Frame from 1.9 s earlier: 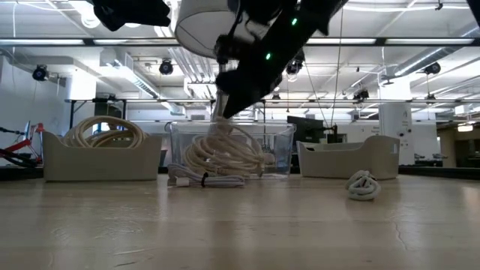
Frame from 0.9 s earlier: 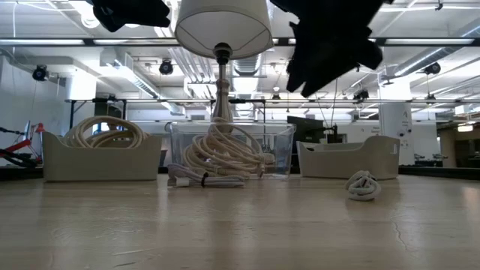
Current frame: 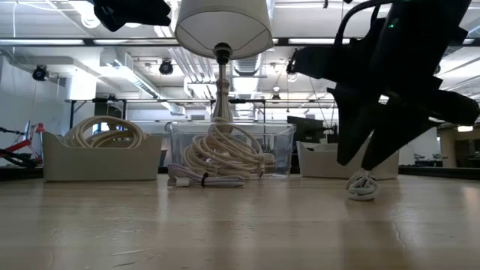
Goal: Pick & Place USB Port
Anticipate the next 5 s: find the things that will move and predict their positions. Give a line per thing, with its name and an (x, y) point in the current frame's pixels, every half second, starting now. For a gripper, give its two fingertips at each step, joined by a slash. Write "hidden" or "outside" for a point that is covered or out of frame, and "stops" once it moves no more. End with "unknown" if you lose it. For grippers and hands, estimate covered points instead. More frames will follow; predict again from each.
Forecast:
white bundled USB cable: (363, 185) (363, 186) (360, 185) (341, 145) (339, 88) (349, 100) (346, 118) (337, 140) (345, 153) hidden hidden
robot's left gripper: (167, 20)/(168, 10) (167, 20)/(167, 10) (167, 20)/(167, 10) (167, 21)/(167, 10) (164, 32)/(165, 22) stops
robot's right gripper: (343, 161)/(364, 166) (351, 182)/(372, 185) (353, 189)/(362, 189) (342, 147)/(343, 147) (339, 88)/(340, 88) (344, 95)/(344, 95) (352, 119)/(352, 119) (342, 141)/(342, 141) (348, 155)/(348, 155) (354, 162)/(355, 162) (347, 163)/(352, 162)

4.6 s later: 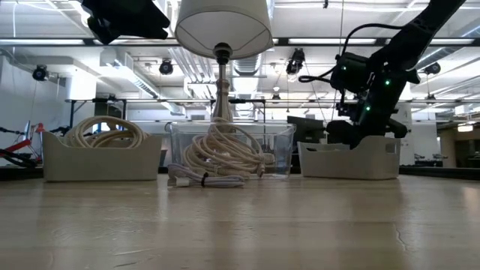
pale USB cable with black tie: (204, 178) (204, 178) (204, 178) (204, 178) (204, 178) (204, 178) (204, 178) (204, 178) (204, 178) (204, 176) (208, 165)
robot's left gripper: (164, 33)/(167, 22) (164, 33)/(167, 22) (164, 34)/(167, 24) (163, 36)/(166, 26) (163, 37)/(166, 26) (163, 38)/(165, 27) (162, 40)/(164, 30) stops
robot's right gripper: (353, 163)/(354, 162) (346, 162)/(352, 161) (322, 139)/(327, 139) (289, 96)/(293, 98) (284, 87)/(284, 90) (244, 105)/(244, 110) (217, 160)/(220, 159) (223, 172)/(226, 170) (225, 187)/(228, 184) (226, 186)/(226, 185) (229, 169)/(230, 169)

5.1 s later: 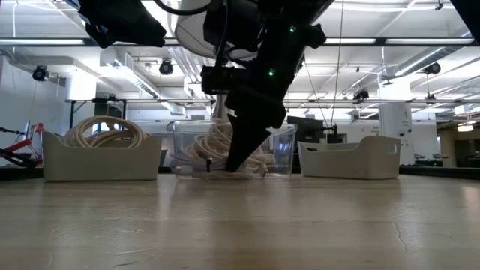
pale USB cable with black tie: (209, 163) (217, 120) (251, 91) (306, 95) (324, 123) (324, 149) (325, 153) (329, 154) hidden hidden hidden
robot's left gripper: (161, 41)/(163, 31) (161, 41)/(163, 31) (161, 41)/(163, 31) (161, 41)/(164, 31) (161, 42)/(164, 32) (162, 45)/(165, 35) (162, 45)/(165, 35) (161, 46)/(163, 35) (120, 85)/(106, 71) outside outside
robot's right gripper: (231, 168)/(231, 167) (232, 138)/(233, 138) (266, 97)/(266, 97) (324, 97)/(324, 97) (329, 126)/(330, 126) (335, 158)/(335, 158) (333, 160)/(336, 159) (329, 151)/(335, 150) (321, 119)/(326, 119) (320, 110)/(324, 111) (317, 108)/(322, 109)

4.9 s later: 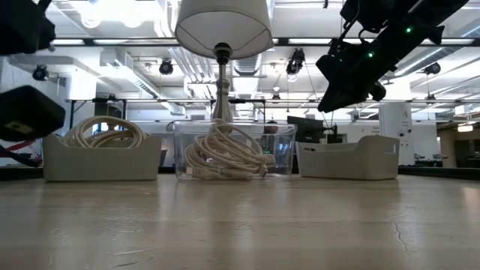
light grey looped USB cable: hidden (6, 191) (88, 96) (219, 11) (263, 3) (282, 3) (298, 12) (304, 16) (305, 24) (311, 46) (333, 82)
robot's left gripper: outside outside (113, 112)/(104, 107) outside outside outside outside outside outside (300, 31)/(308, 27) (288, 67)/(298, 62)
robot's right gripper: (319, 110)/(324, 111) (296, 80)/(299, 83) (290, 19)/(287, 27) (294, 7)/(289, 19) outside/(294, 7) outside/(289, 3) outside/(289, 4) (293, 27)/(293, 28) (295, 34)/(294, 34) (299, 56)/(298, 57) (332, 90)/(333, 90)

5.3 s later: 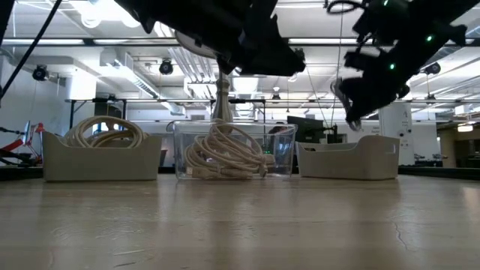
light grey looped USB cable: (347, 104) (351, 133) hidden hidden hidden hidden hidden hidden hidden hidden hidden
robot's left gripper: (286, 71)/(296, 67) (286, 72)/(296, 67) (286, 72)/(296, 67) (286, 72)/(296, 66) (282, 67)/(292, 62) (224, 22)/(229, 12) (149, 35)/(148, 26) (131, 53)/(130, 49) (128, 62)/(128, 62) (122, 77)/(122, 77) (116, 69)/(116, 69)
robot's right gripper: (348, 118)/(348, 118) (356, 149)/(357, 149) (357, 154)/(358, 153) (355, 153)/(360, 151) (339, 134)/(347, 132) (325, 83)/(329, 86) (335, 56)/(332, 60) (361, 38)/(355, 41) (378, 45)/(372, 47) (386, 54)/(382, 57) (388, 57)/(384, 59)

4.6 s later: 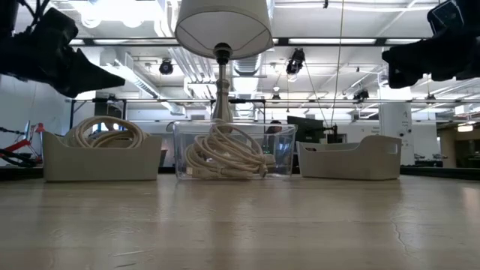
robot's left gripper: (121, 79)/(121, 79) (115, 69)/(114, 69) (103, 79)/(103, 79) (101, 84)/(100, 84) stops

